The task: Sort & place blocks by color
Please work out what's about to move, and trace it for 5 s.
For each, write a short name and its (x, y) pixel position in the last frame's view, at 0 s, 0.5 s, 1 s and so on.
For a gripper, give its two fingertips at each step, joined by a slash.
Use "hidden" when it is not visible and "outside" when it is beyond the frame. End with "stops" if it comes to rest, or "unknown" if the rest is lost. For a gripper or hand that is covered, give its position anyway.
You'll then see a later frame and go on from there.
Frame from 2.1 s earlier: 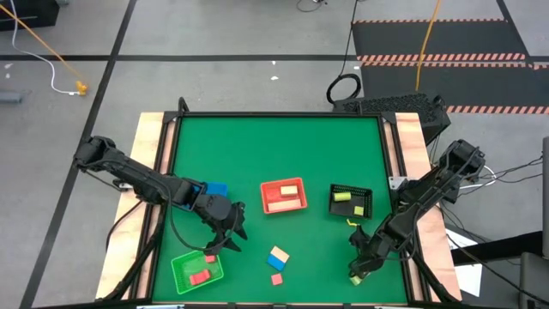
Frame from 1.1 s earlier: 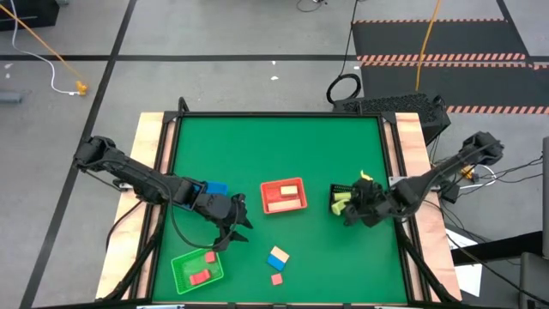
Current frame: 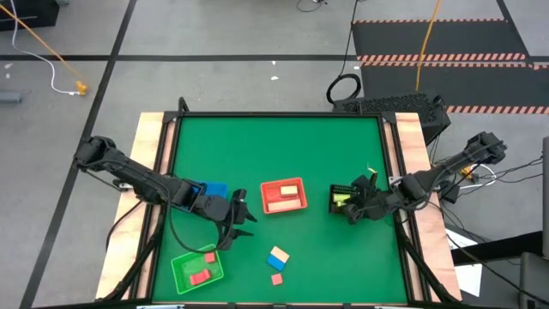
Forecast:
tan wooden block: (280, 254) (280, 254) (280, 254) (280, 251) (282, 246) stops
robot's left gripper: (257, 222)/(254, 235) (264, 234)/(260, 246) (272, 253)/(266, 264) (273, 256)/(267, 267) (272, 253)/(266, 264) (277, 244)/(272, 255) (278, 258)/(269, 267) (283, 264)/(274, 272) (282, 259)/(273, 267) (280, 253)/(273, 262) (273, 256)/(269, 263)
robot's right gripper: (339, 208)/(345, 202) (323, 213)/(325, 204) stops

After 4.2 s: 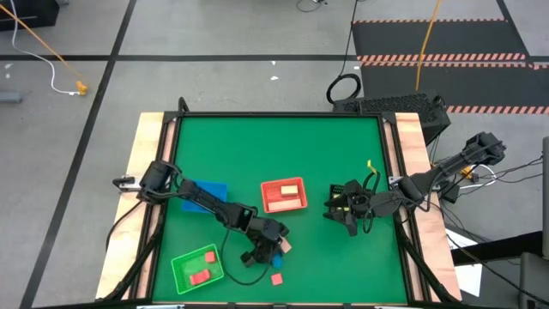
blue block: (276, 259) hidden hidden hidden hidden hidden hidden hidden (214, 196) stops
robot's left gripper: (281, 256)/(272, 264) (278, 256)/(274, 262) (269, 246)/(267, 254) (241, 206)/(241, 214) (212, 188)/(215, 194) (213, 189)/(219, 197) (261, 207)/(262, 218) (283, 228)/(282, 238) (287, 238)/(283, 249) stops

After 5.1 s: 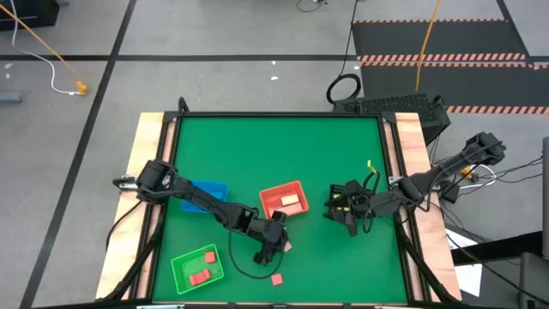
tan wooden block: (282, 243) (283, 241) (284, 239) (284, 215) hidden hidden hidden hidden hidden (271, 198) (271, 198)
robot's left gripper: (288, 240)/(284, 251) (289, 236)/(283, 252) (287, 240)/(286, 243) (288, 216)/(287, 220) (282, 182)/(283, 185) (282, 187)/(283, 191) (282, 188)/(284, 193) (281, 189)/(284, 200) (284, 227)/(282, 241) (282, 250)/(279, 265) (283, 260)/(283, 275)

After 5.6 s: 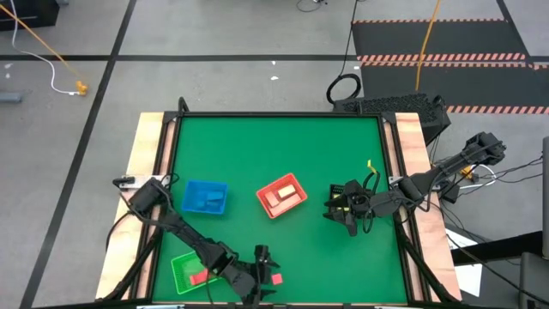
red cube: (276, 279) (278, 275) (281, 271) (271, 259) (241, 251) (219, 260) (196, 269) (202, 267) hidden (195, 264) (195, 264)
robot's left gripper: (280, 269)/(277, 292) (281, 264)/(278, 286) (282, 268)/(281, 277) (280, 253)/(280, 262) (233, 248)/(234, 257) (199, 263)/(201, 272) (198, 264)/(201, 272) (201, 262)/(204, 270) (203, 257)/(208, 269) (219, 234)/(221, 251) (220, 180)/(225, 198)

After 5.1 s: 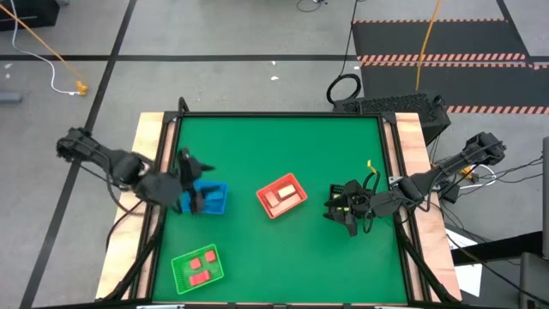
robot's left gripper: (217, 170)/(222, 188) (223, 159)/(226, 175) (236, 161)/(235, 176) (232, 166)/(231, 180) stops
robot's right gripper: (323, 214)/(325, 205) (323, 214)/(325, 205) (323, 214)/(325, 205) (323, 214)/(325, 205) (323, 214)/(325, 205) (323, 214)/(325, 205) (323, 211)/(325, 201) (341, 190)/(339, 178) (346, 188)/(344, 175) (342, 184)/(343, 170) (337, 184)/(339, 171)

